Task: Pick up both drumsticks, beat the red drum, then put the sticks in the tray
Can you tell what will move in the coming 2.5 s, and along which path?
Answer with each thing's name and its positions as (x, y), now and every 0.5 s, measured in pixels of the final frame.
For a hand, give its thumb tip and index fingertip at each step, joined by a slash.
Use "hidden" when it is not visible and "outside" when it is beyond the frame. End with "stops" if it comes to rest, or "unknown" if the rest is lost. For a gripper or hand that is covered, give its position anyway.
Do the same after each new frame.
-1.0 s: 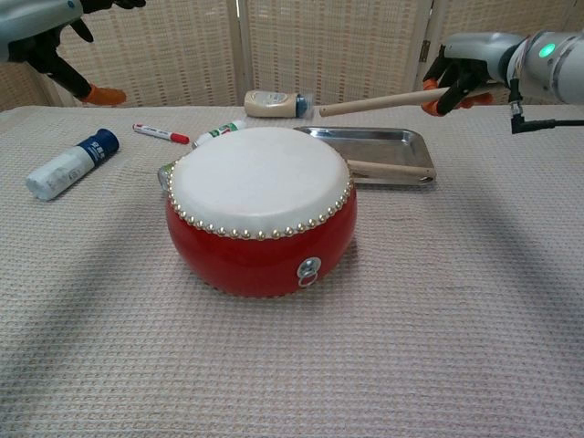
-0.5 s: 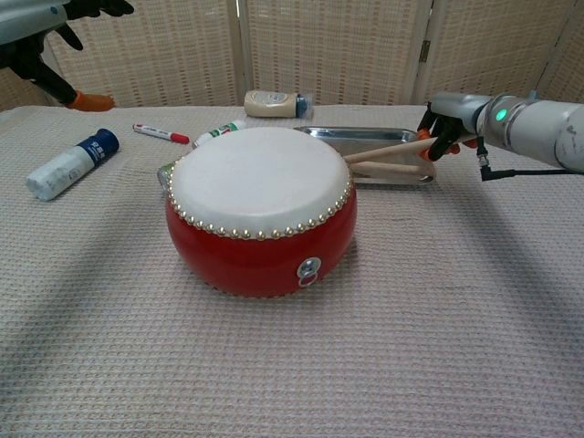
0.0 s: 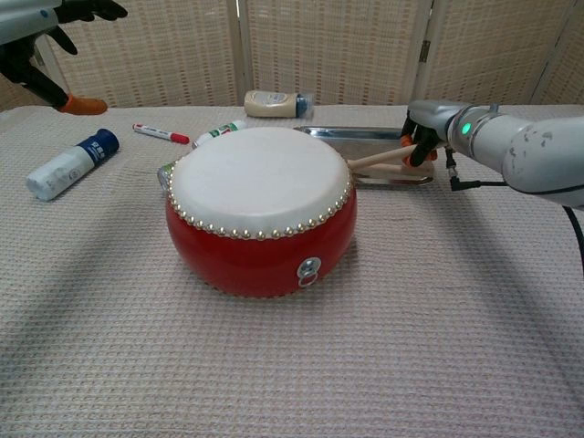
wooden drumstick: (392, 155) (386, 157) (372, 161) stops
left robot hand: (106, 108)/(127, 14) (101, 109)/(124, 14) (101, 109)/(124, 13) (57, 100)/(78, 4) (7, 96)/(27, 0) outside
right robot hand: (406, 162)/(405, 140) (399, 164)/(398, 141) (395, 166)/(387, 120) (415, 132)/(402, 78) (446, 102)/(427, 46) outside

